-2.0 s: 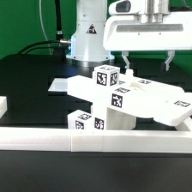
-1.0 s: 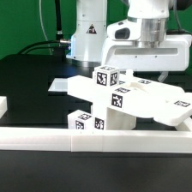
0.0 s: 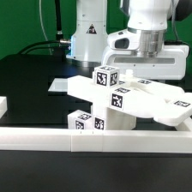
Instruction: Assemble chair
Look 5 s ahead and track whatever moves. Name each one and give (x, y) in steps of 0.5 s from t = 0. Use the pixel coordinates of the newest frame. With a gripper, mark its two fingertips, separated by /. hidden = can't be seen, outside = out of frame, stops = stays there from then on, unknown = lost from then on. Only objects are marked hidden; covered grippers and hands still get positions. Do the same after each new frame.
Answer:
white cube nut with tags: hidden hidden (138, 81) (137, 68) (135, 51) (134, 52) (134, 51) (131, 57) (131, 60) (131, 63) (130, 67)
gripper: (127, 94)/(153, 95) (134, 94)/(145, 95) (130, 81)/(142, 81) (129, 71)/(141, 71) (124, 50)/(137, 49) (123, 50)/(137, 49) (123, 51)/(137, 50) (119, 59)/(134, 58) (119, 61)/(134, 60) (120, 63)/(134, 62) (118, 66)/(133, 65)

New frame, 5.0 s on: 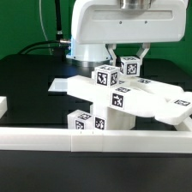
white cube nut with tags: (130, 67) (130, 67) (129, 67) (127, 66) (125, 66) (124, 66) (126, 67) stops
white partly assembled chair: (123, 100) (123, 100) (123, 100) (122, 100) (121, 99) (120, 99) stops
gripper: (118, 66)/(133, 65) (118, 66)/(133, 65) (118, 66)/(133, 65) (119, 66)/(134, 66) (121, 65)/(135, 68) (126, 66)/(135, 69) (134, 67)/(139, 70) (127, 65)/(148, 71) (117, 65)/(149, 68) (111, 67)/(146, 68) (108, 69)/(143, 68)

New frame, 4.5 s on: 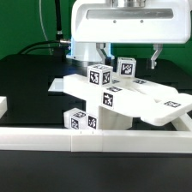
gripper: (111, 67)/(146, 68) (108, 69)/(143, 68) (118, 69)/(134, 68) (119, 68)/(134, 69) (118, 69)/(131, 70) (121, 69)/(131, 71) (124, 69)/(130, 71) (127, 69)/(130, 71) (122, 69)/(135, 73) (118, 70)/(143, 74) (114, 71)/(147, 73)

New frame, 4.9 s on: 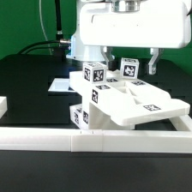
white cube nut with tags: (129, 69) (130, 69) (130, 68) (130, 68) (129, 69) (130, 69) (130, 70) (133, 70) stops
gripper: (115, 70)/(147, 73) (113, 71)/(149, 72) (114, 71)/(144, 72) (122, 71)/(136, 72) (123, 72)/(136, 72) (125, 72)/(136, 73) (129, 72)/(135, 73) (132, 72)/(135, 74) (128, 69)/(149, 72) (121, 70)/(153, 73) (115, 69)/(152, 70)

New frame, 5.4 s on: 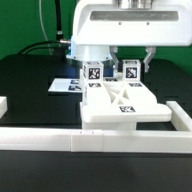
white cube nut with tags: (131, 71) (131, 71) (133, 71) (138, 72) (141, 72) (144, 72) (146, 72) (148, 72) (152, 73) stops
white partly assembled chair: (118, 99) (117, 99) (115, 99) (113, 97) (114, 97) (117, 97) (119, 97) (121, 97) (124, 98) stops
gripper: (120, 71)/(141, 72) (123, 71)/(139, 72) (124, 71)/(139, 72) (133, 73)/(143, 74) (136, 73)/(143, 75) (141, 73)/(143, 75) (146, 73)/(142, 75) (151, 74)/(144, 76) (156, 73)/(146, 77) (151, 69)/(155, 73) (144, 71)/(162, 73)

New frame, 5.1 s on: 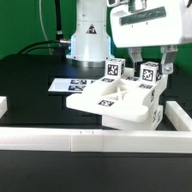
gripper: (142, 71)/(164, 73) (134, 64)/(170, 63) (133, 62)/(172, 58) (138, 64)/(169, 60) (141, 64)/(168, 61) (142, 69)/(167, 64) (143, 70)/(158, 67) (143, 69)/(155, 67) (143, 68)/(159, 69) (146, 68)/(162, 70) (148, 68)/(162, 71)

